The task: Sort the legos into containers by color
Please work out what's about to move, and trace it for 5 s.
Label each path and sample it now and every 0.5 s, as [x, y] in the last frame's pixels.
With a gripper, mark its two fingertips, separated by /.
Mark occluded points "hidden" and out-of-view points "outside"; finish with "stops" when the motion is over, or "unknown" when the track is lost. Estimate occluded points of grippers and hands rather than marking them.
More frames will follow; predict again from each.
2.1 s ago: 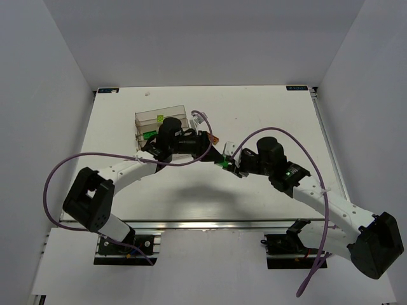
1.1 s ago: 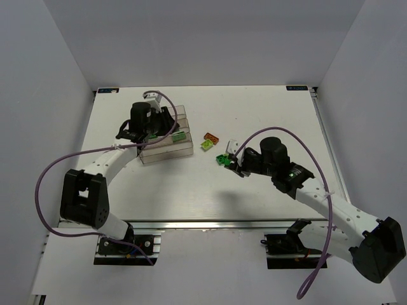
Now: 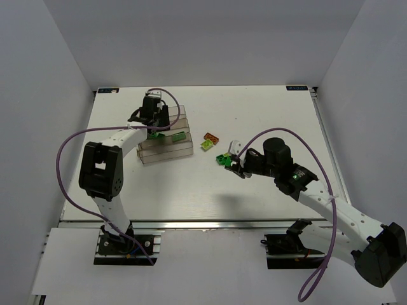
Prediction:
small green brick: [228, 162] [224, 156] hidden hidden hidden [175, 134] hidden hidden [175, 134] stops
robot's left gripper: [151, 126]/[165, 125] [139, 117]/[159, 113] [130, 114]/[151, 109] [127, 111]/[148, 106] [129, 110]/[150, 105] [133, 110]/[152, 106] [164, 114]/[177, 115] [199, 140]/[213, 147] [205, 156]/[217, 165] [213, 148]/[225, 157] [215, 153]/[226, 163]
robot's right gripper: [224, 167]/[227, 158] [220, 163]/[223, 155] [182, 122]/[186, 116] [177, 125]/[182, 122] [175, 129]/[181, 126] [174, 128]/[181, 123] [204, 136]/[211, 125] [236, 165]/[242, 148] [242, 165]/[246, 150] stops

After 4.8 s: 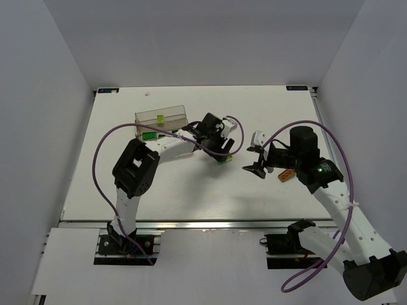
small green brick: [221, 159] hidden hidden hidden hidden hidden [170, 130] stops
robot's left gripper: [214, 150]/[226, 159] [216, 157]/[225, 165] [218, 158]/[224, 162] [217, 146]/[222, 150] [171, 118]/[178, 119] [160, 117]/[167, 116] [157, 120]/[166, 119] [154, 120]/[170, 118] [140, 101]/[161, 99] [146, 106]/[165, 105] [146, 104]/[165, 104]
robot's right gripper: [242, 167]/[246, 150] [242, 167]/[247, 150] [242, 167]/[247, 150] [243, 166]/[248, 149] [245, 161]/[247, 153] [245, 161]/[247, 153] [244, 162]/[247, 152] [244, 163]/[249, 148] [238, 164]/[242, 145] [231, 162]/[227, 149] [232, 159]/[227, 148]

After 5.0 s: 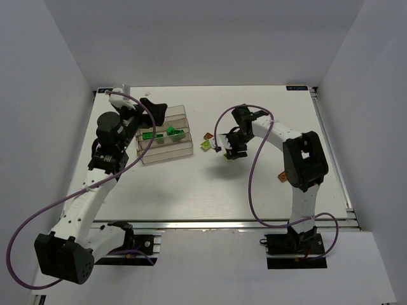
small lime brick: [228, 157] [228, 157] [228, 157] hidden hidden hidden hidden hidden hidden [173, 118] [173, 118]
robot's left gripper: [146, 104]/[165, 104] [146, 105]/[165, 104] [146, 105]/[165, 105] [144, 105]/[163, 104] [137, 104]/[157, 102] [128, 104]/[150, 101] [127, 104]/[149, 101] [127, 103]/[149, 101] [129, 103]/[150, 101] [152, 106]/[170, 107] [156, 107]/[174, 109]
robot's right gripper: [232, 159]/[227, 148] [231, 161]/[226, 149] [228, 159]/[225, 153] [219, 146]/[217, 139] [192, 124]/[191, 117] [182, 116]/[181, 109] [174, 110]/[174, 103] [173, 114]/[173, 99] [184, 117]/[186, 103] [269, 136]/[283, 118] [298, 177]/[304, 159]

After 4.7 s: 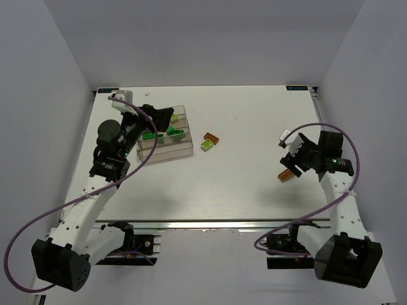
long orange brick: [287, 174] [287, 174] [287, 174] [287, 174] [287, 174] [287, 174] [286, 173] [285, 173] [284, 171] [275, 160] [250, 152]
robot's left gripper: [154, 106]/[172, 108] [156, 107]/[174, 109] [156, 107]/[174, 109] [156, 107]/[174, 109] [156, 107]/[175, 110] [156, 107]/[175, 110] [156, 107]/[175, 110] [156, 107]/[175, 110] [157, 107]/[175, 110] [173, 111]/[189, 118] [197, 125]/[208, 133]
robot's right gripper: [287, 165]/[297, 150] [300, 178]/[301, 158] [296, 176]/[293, 158] [294, 174]/[292, 160] [294, 175]/[292, 163] [291, 175]/[288, 162] [292, 179]/[289, 164] [293, 178]/[290, 166] [294, 176]/[292, 168] [281, 163]/[281, 155] [252, 161]/[254, 152]

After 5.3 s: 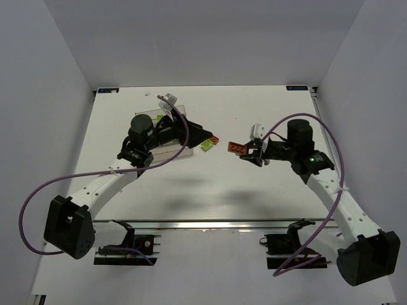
long orange brick: [237, 149] [224, 149] [218, 144] [215, 144] [215, 142] [213, 136] [207, 132] [181, 126] [176, 135] [171, 145] [167, 153]
robot's left gripper: [203, 127]/[212, 133] [210, 140]/[217, 141] [213, 141]/[218, 142] [215, 144]/[218, 144] [216, 142]/[217, 142] [212, 138]/[212, 138] [206, 130]/[207, 130] [178, 126]/[180, 126] [170, 132]/[173, 132] [166, 135]/[174, 135] [150, 124]/[167, 123]
robot's right gripper: [239, 156]/[241, 147] [225, 154]/[227, 145] [225, 150]/[228, 142] [223, 150]/[226, 141] [222, 149]/[225, 141] [220, 146]/[223, 137] [223, 155]/[226, 147] [224, 154]/[227, 146] [224, 156]/[227, 148] [224, 156]/[227, 148] [211, 149]/[213, 141]

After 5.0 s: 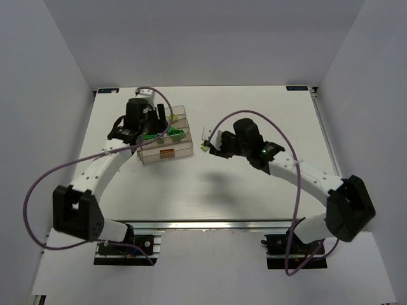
robot's left gripper: [150, 124]/[167, 123] [133, 109]/[152, 106] [132, 107]/[152, 104] [134, 108]/[153, 106] [145, 110]/[166, 110] [167, 118]/[184, 118] [193, 129]/[203, 130] [206, 130]/[215, 133] [204, 140]/[215, 144] [200, 139]/[212, 145] [201, 143]/[211, 148]
robot's right gripper: [211, 149]/[213, 140] [182, 131]/[184, 124] [179, 130]/[181, 123] [179, 135]/[182, 123] [188, 137]/[193, 120] [226, 146]/[232, 131] [237, 156]/[237, 154] [241, 155]/[242, 152] [240, 157]/[241, 153] stops

